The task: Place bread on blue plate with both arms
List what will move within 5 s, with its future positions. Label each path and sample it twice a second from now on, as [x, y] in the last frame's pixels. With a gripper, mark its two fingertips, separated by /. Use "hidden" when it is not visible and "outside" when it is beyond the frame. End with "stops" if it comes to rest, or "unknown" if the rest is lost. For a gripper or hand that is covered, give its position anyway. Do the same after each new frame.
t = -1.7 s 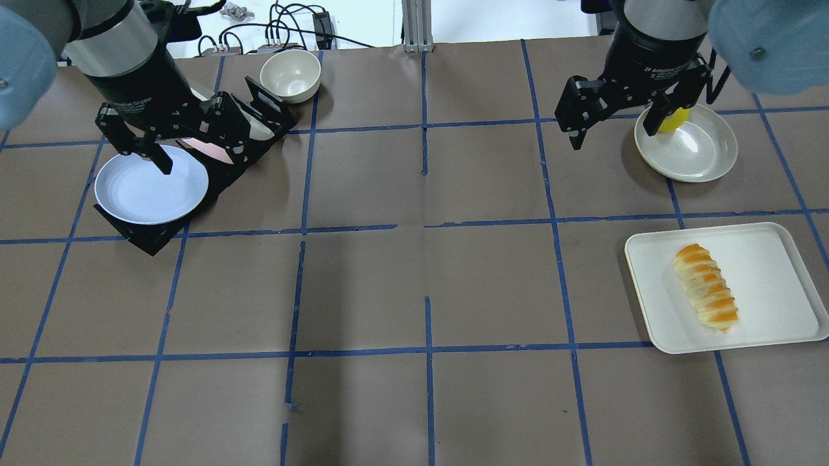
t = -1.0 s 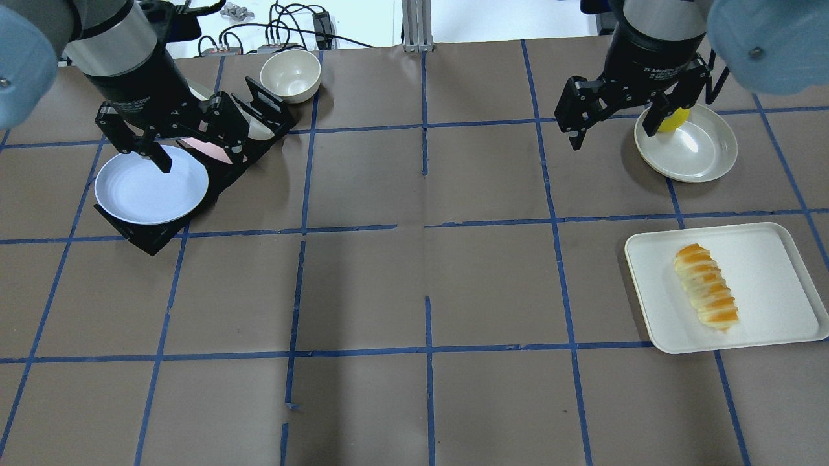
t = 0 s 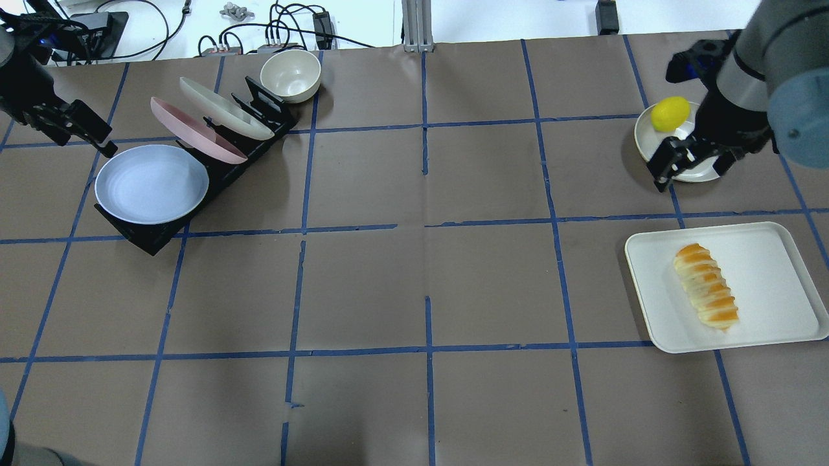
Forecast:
blue plate: [152, 184] [152, 184] [152, 184] [152, 184] [147, 180] [134, 173] [127, 171] [212, 180] [305, 190] [398, 199] [424, 201]
striped bread roll: [706, 286] [706, 286] [706, 286] [706, 286] [709, 284] [717, 272] [724, 258] [684, 220] [641, 179] [597, 137] [574, 156]
robot's left gripper: [65, 140]/[109, 151] [61, 135]/[92, 146] [95, 155]/[121, 162] [109, 168]/[130, 171] [117, 168]/[119, 168] [98, 152]/[99, 152] [95, 148]/[96, 148] [179, 163]/[181, 163] [302, 178]/[304, 178] [368, 183]/[370, 183] [373, 176]/[381, 176]
robot's right gripper: [663, 192]/[717, 178] [686, 252]/[736, 245] [676, 270]/[723, 264] [674, 274]/[719, 270] [675, 282]/[706, 279] [696, 261]/[709, 259] [695, 230]/[704, 228] [649, 174]/[659, 172] [595, 124]/[605, 123] [572, 122]/[582, 121] [558, 148]/[567, 147]

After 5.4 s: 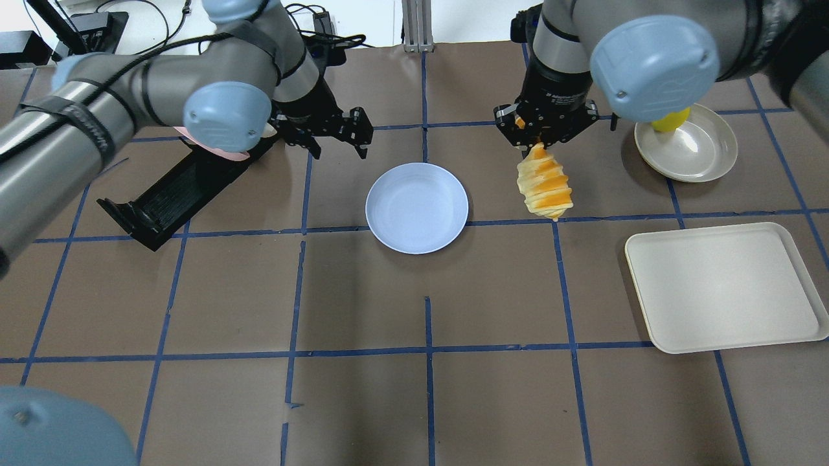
striped bread roll: [541, 172] [474, 182] [448, 194] [426, 202] [422, 204] stops
robot's left gripper: [323, 156]/[362, 155] [240, 153]/[297, 155] [200, 146]/[262, 147] [183, 146]/[245, 148] [197, 148]/[259, 149] [189, 147]/[252, 147] [186, 143]/[249, 143] stops
robot's right gripper: [526, 157]/[535, 157] [461, 166]/[469, 165] [430, 185]/[437, 185] [418, 185]/[424, 185] [402, 189]/[427, 189] [382, 184]/[427, 185] [385, 123]/[433, 126] [453, 84]/[505, 90] [525, 68]/[584, 69] [549, 67]/[609, 62] [567, 131]/[633, 125]

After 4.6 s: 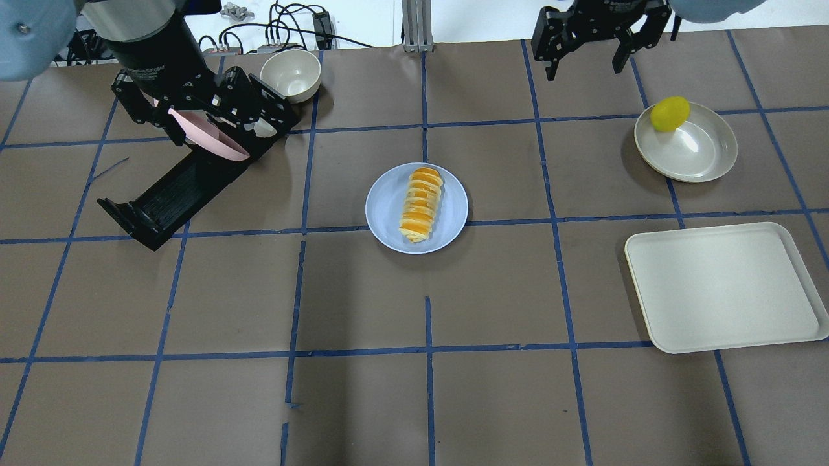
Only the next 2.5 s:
robot's right gripper: [552, 74]/[613, 69] [568, 135]/[635, 129] [559, 136]/[627, 131] [559, 136]/[627, 132] [580, 133]/[648, 131] [584, 130]/[653, 128]

